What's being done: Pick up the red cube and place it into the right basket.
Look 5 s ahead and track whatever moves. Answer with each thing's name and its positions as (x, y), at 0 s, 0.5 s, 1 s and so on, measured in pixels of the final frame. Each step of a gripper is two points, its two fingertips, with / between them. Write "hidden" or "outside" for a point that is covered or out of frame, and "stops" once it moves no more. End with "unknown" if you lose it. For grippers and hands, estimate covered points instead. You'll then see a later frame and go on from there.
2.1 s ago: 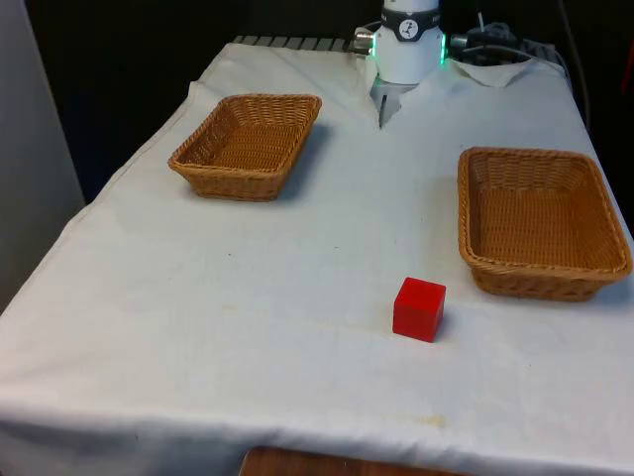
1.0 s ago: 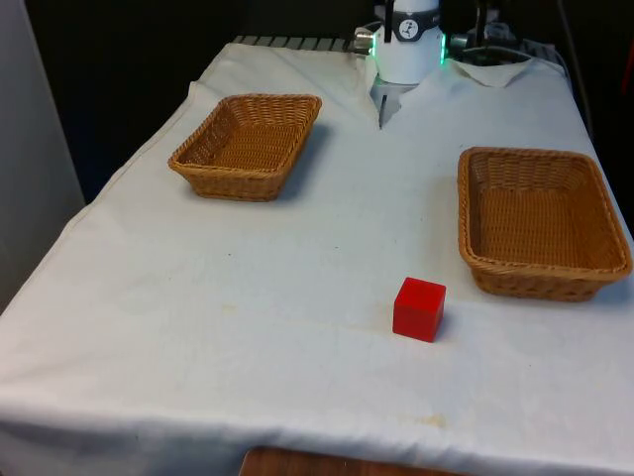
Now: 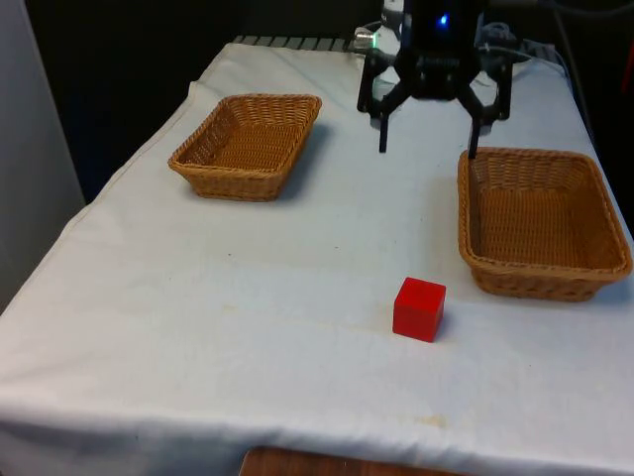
black two-finger gripper: (382, 152)/(472, 159) (383, 190)/(472, 198) (383, 229)/(472, 237) (388, 264)/(475, 272) (393, 292)/(477, 300) (395, 294)/(476, 305) (399, 287)/(485, 296) (387, 288)/(471, 297) (382, 300)/(461, 310) (400, 317)/(463, 327) (399, 313)/(448, 322)

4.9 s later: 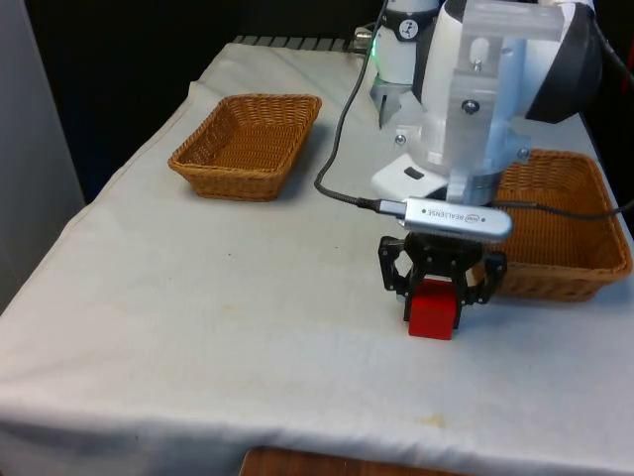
red cube: (433, 309) (394, 275) (360, 234) (345, 204) (332, 183) (322, 172) (314, 162) (306, 148) (300, 136) (285, 123) (266, 114)
black two-finger gripper: (407, 320)/(456, 328) (368, 286)/(417, 295) (334, 245)/(383, 255) (319, 215)/(369, 225) (306, 195)/(358, 204) (296, 183)/(348, 191) (289, 175)/(340, 181) (281, 160)/(331, 167) (277, 148)/(326, 154) (264, 135)/(310, 140) (245, 125)/(289, 131)

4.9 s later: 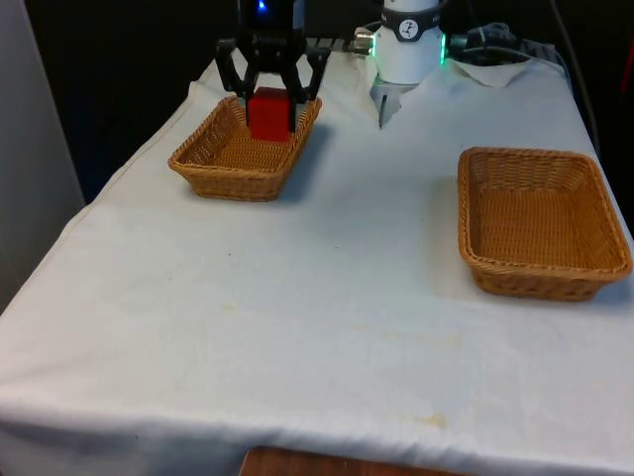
red cube: (269, 114) (253, 113) (245, 117) (240, 121) (240, 126) (246, 137) (252, 148) stops
black two-finger gripper: (248, 126)/(292, 131) (233, 123)/(274, 130) (226, 126)/(266, 134) (221, 129)/(259, 137) (220, 130)/(258, 138) (220, 129)/(266, 139) (220, 128)/(273, 140) (231, 125)/(288, 134) (242, 122)/(302, 128) (256, 120)/(319, 124) (276, 123)/(341, 124)

